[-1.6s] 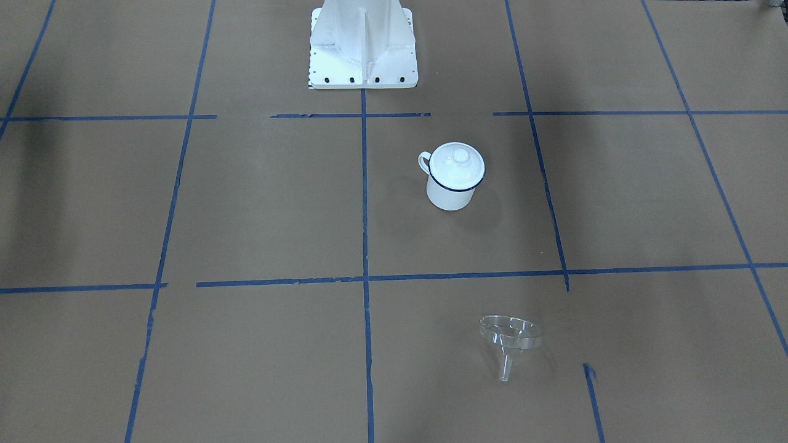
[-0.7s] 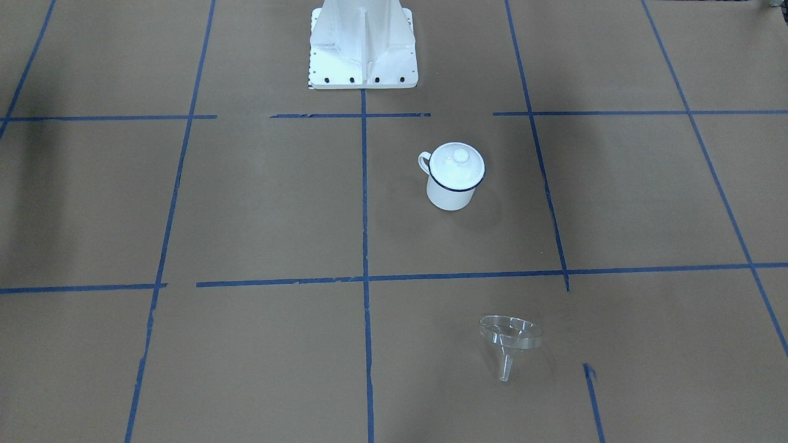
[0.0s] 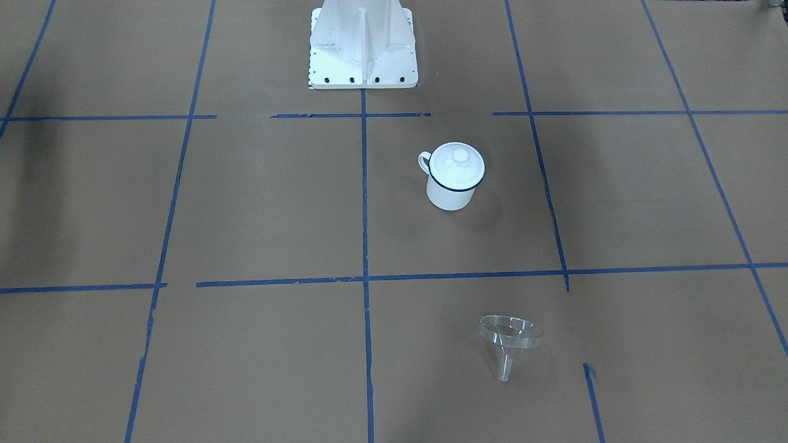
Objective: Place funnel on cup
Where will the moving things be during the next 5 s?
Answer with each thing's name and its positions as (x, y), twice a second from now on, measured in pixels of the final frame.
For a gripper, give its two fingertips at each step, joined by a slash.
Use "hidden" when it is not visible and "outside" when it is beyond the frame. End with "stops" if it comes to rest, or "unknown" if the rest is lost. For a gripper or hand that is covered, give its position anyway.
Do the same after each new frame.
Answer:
white round lid: (457, 164) (457, 164) (457, 164) (457, 164) (457, 164) (457, 164) (458, 163) (503, 151) (543, 140) (535, 150) (528, 160)
robot's left gripper: outside (731, 194)/(677, 185) (561, 174)/(514, 176) (490, 152)/(446, 159) (477, 152)/(442, 158) (473, 154)/(445, 159) (467, 154)/(451, 156) (524, 133)/(506, 132) (557, 131)/(540, 130) (538, 155)/(523, 155) (533, 160)/(519, 160)

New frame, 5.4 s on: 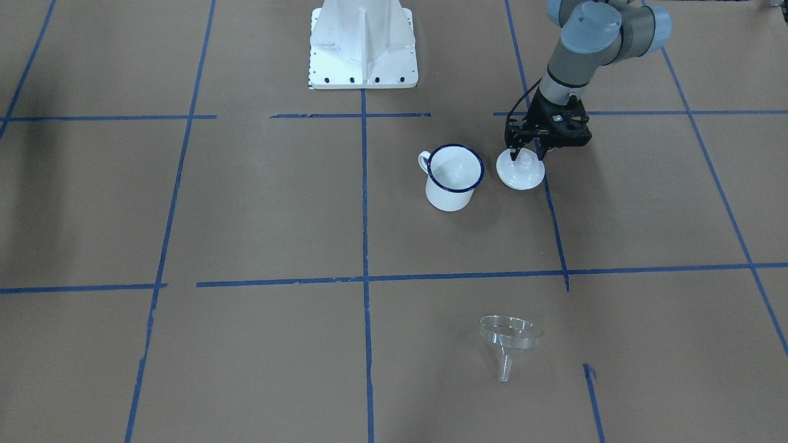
clear funnel: (510, 338) (510, 338) (510, 338) (510, 338) (510, 338) (511, 342) (516, 350) (497, 324) (490, 254) (491, 161) (480, 143)
robot's left gripper: (537, 161)/(515, 161) (543, 165)/(504, 168) (522, 214)/(501, 229) (519, 293)/(520, 317) (516, 325)/(521, 351) (519, 340)/(523, 359) (523, 355)/(523, 356) (512, 342)/(512, 343) (484, 237)/(484, 237) (476, 155)/(475, 156) (467, 142)/(465, 143)

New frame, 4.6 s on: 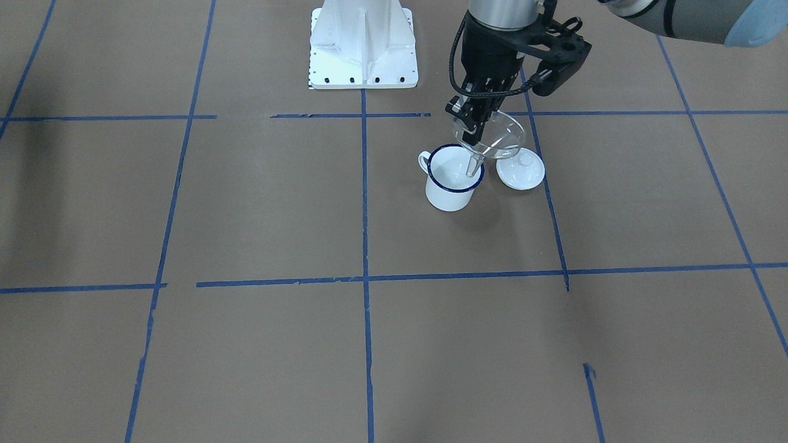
clear funnel: (491, 138) (477, 145) (467, 151) (463, 157) (460, 164) stops
robot's left gripper: (472, 143)/(471, 144) (462, 145)/(461, 146) (443, 155)/(442, 156) (439, 170)/(437, 171) (439, 173)/(437, 174) (442, 171)/(434, 176) (460, 157)/(427, 173) (573, 156)/(522, 159) (786, 154)/(724, 148) outside outside

